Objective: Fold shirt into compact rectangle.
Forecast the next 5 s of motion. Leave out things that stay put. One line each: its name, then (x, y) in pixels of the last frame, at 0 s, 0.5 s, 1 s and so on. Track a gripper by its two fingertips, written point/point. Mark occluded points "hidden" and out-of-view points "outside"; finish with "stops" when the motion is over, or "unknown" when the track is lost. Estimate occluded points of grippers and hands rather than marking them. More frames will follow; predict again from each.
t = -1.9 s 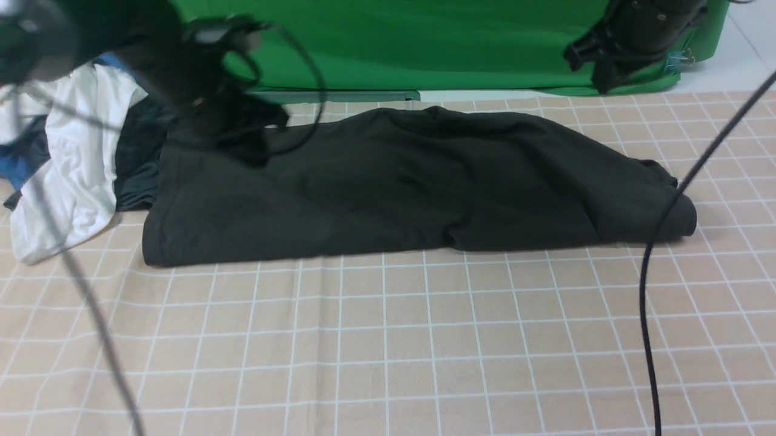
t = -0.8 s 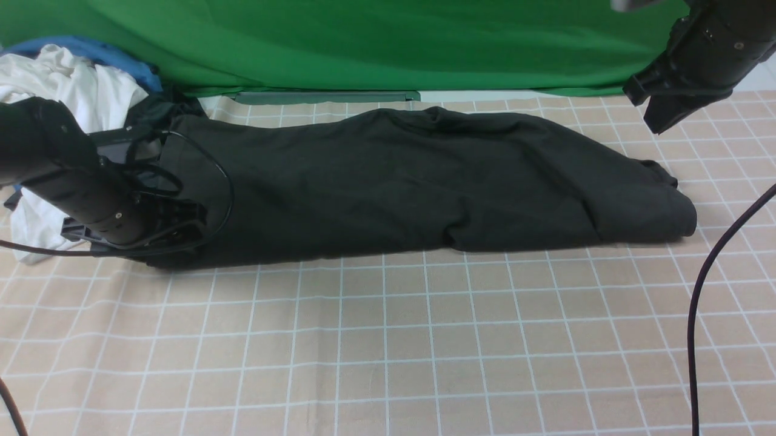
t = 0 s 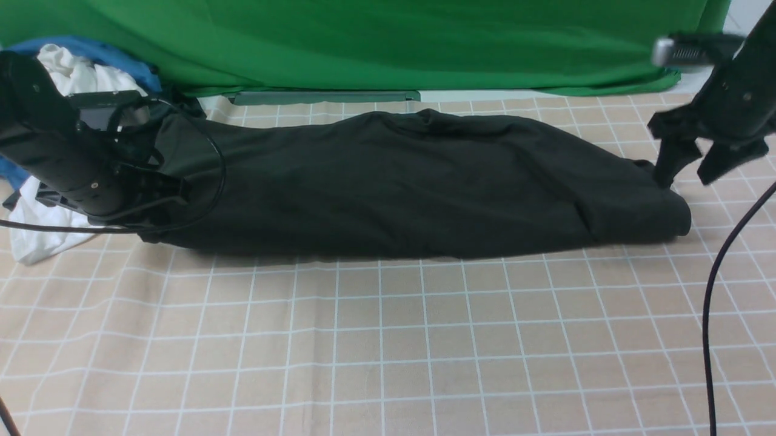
dark gray shirt: (407, 187) (407, 187) (428, 277) (420, 333) (407, 347) (405, 348) (405, 348) (405, 348) (405, 348) (405, 348) (428, 343)
robot's left gripper: (154, 225)/(162, 225) (159, 227)/(167, 226) (128, 254)/(137, 253) (77, 375)/(88, 375) (36, 341)/(95, 335) (166, 329)/(168, 328) (170, 342)/(172, 342) (177, 353)/(179, 353) (254, 385)/(255, 385) (274, 419)/(276, 419) (273, 417)/(275, 417)
robot's right gripper: (660, 178)/(699, 177) (654, 227)/(664, 227) (774, 281)/outside outside outside (494, 266)/(497, 265) (455, 271)/(457, 270) (612, 216)/(614, 215) (724, 297)/(747, 292) (692, 337)/(711, 334) (748, 298)/(758, 297)

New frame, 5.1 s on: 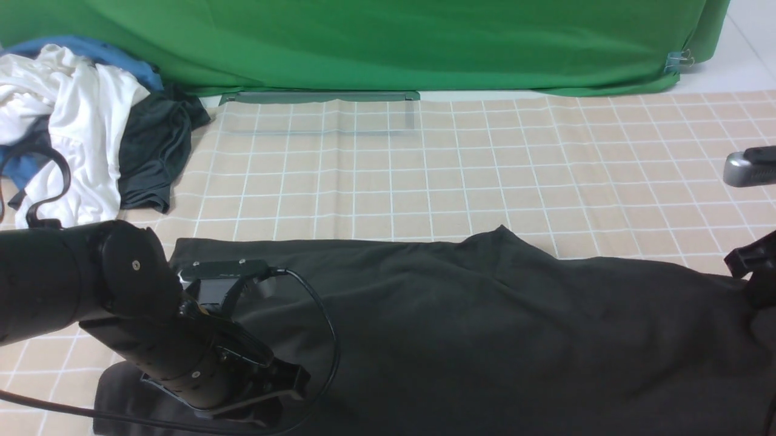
dark gray shirt: (434, 342) (434, 342) (434, 342) (434, 342) (434, 342) (434, 342) (434, 342) (434, 342) (436, 341) (449, 335) (455, 329)
robot's left gripper: (273, 417)/(275, 417) (268, 422)/(269, 422) (266, 423)/(267, 423) (270, 402)/(272, 402) (237, 336)/(239, 337) (200, 337)/(203, 338) (182, 330)/(184, 330) (187, 312)/(189, 312) (187, 312)/(189, 312) (174, 317)/(176, 318) (151, 329)/(153, 329)
robot's right gripper: (756, 299)/(766, 297) (732, 243)/(756, 241) (557, 282)/(560, 282) (621, 213)/(624, 212) (516, 243)/(519, 242) (501, 239)/(504, 238) (739, 201)/(743, 200) (775, 335)/outside (747, 365)/outside outside outside

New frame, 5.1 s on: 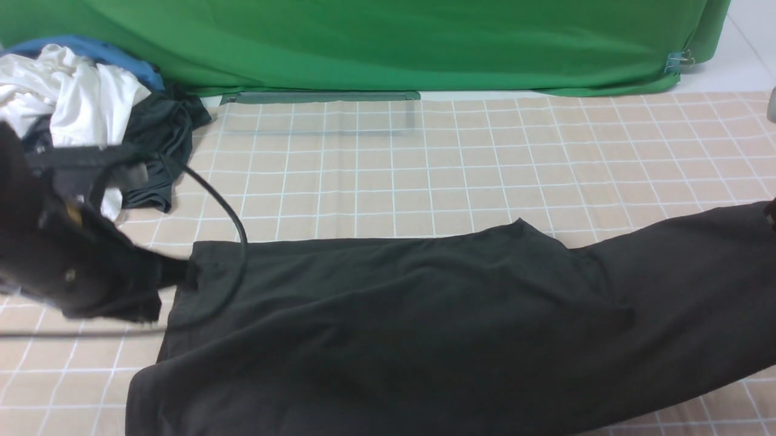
dark gray shirt: (456, 328) (456, 328) (456, 328) (453, 320) stops
robot's left gripper: (150, 317)/(152, 317) (171, 268)/(195, 267) (194, 268)/(210, 268) (190, 240)/(194, 240) (186, 220)/(193, 221) (181, 251)/(213, 254) (198, 255)/(200, 256) (189, 212)/(191, 212) (189, 259)/(206, 260) (188, 255)/(214, 257) (192, 239)/(194, 239)

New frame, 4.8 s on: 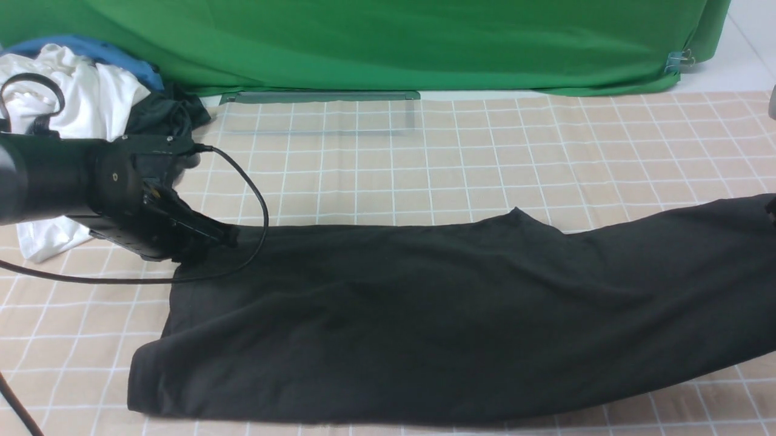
dark gray shirt: (453, 316) (452, 315) (447, 310) (452, 312) (408, 312) (366, 312) (334, 317) (314, 320) stops
robot's left gripper: (198, 252)/(201, 252) (192, 228)/(195, 228) (193, 197)/(198, 198) (197, 206)/(213, 206) (209, 204)/(212, 204) (65, 143)/(68, 142) (76, 151)/(79, 151) (77, 155)/(79, 155) (85, 163)/(88, 163) (196, 266)/(198, 266) (215, 382)/(217, 381)
robot's right gripper: outside outside outside outside (701, 243)/(711, 244) (455, 209)/(464, 207) (243, 239)/(254, 236) (189, 285)/(204, 281) (277, 222)/(298, 212) (434, 198)/(437, 197) (432, 339)/(435, 337)

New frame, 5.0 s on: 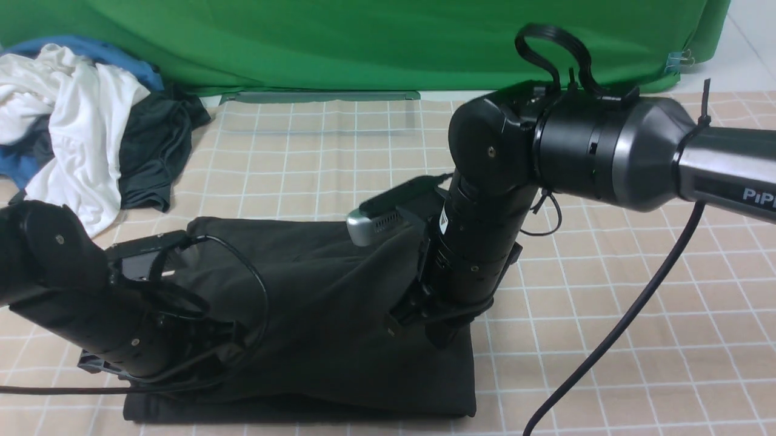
robot's left gripper: (215, 382)/(217, 381) (276, 337)/(277, 337) (323, 404)/(325, 405) (300, 211)/(301, 211) (320, 248)/(344, 261) (333, 255)/(355, 272) (342, 260)/(343, 260) (327, 221)/(328, 222) (334, 232)/(354, 247) (337, 265)/(341, 268) (314, 243)/(315, 244)
robot's right gripper: (432, 339)/(435, 337) (436, 342)/(439, 340) (460, 330)/(463, 328) (466, 316)/(469, 314) (501, 276)/(504, 275) (545, 228)/(548, 227) (545, 228)/(548, 227) (543, 229)/(547, 227) (537, 226)/(540, 225) stops

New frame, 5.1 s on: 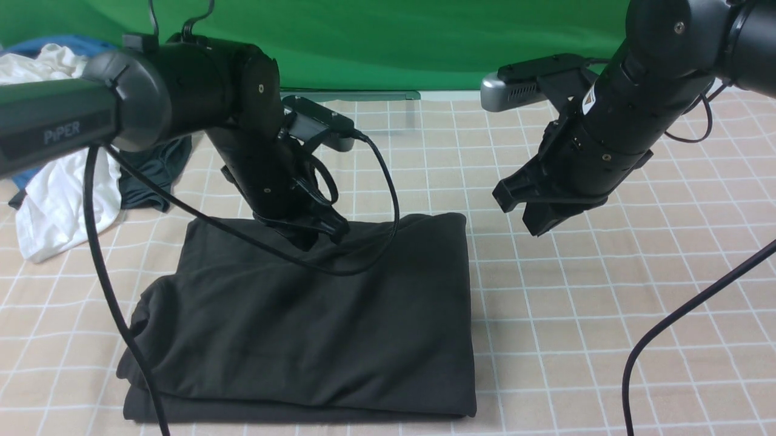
dark gray shirt: (310, 320) (310, 320) (310, 320) (310, 320) (310, 320) (345, 313) (376, 306) (404, 299) (415, 297) stops
robot's left gripper: (310, 241)/(311, 242) (382, 272)/(384, 273) (348, 243)/(349, 243) (285, 155)/(287, 156) (201, 309)/(203, 310) (153, 302)/(156, 303) (153, 305)/(155, 306) (151, 305)/(153, 306) (151, 301)/(153, 302) (150, 263)/(152, 264) (147, 239)/(150, 240)
robot's right gripper: (531, 225)/(535, 224) (528, 220)/(531, 219) (525, 224)/(528, 223) (512, 245)/(529, 240) (426, 286)/(473, 276) (452, 284)/(461, 282) (537, 254)/(551, 249) (680, 132)/(686, 130) outside outside outside

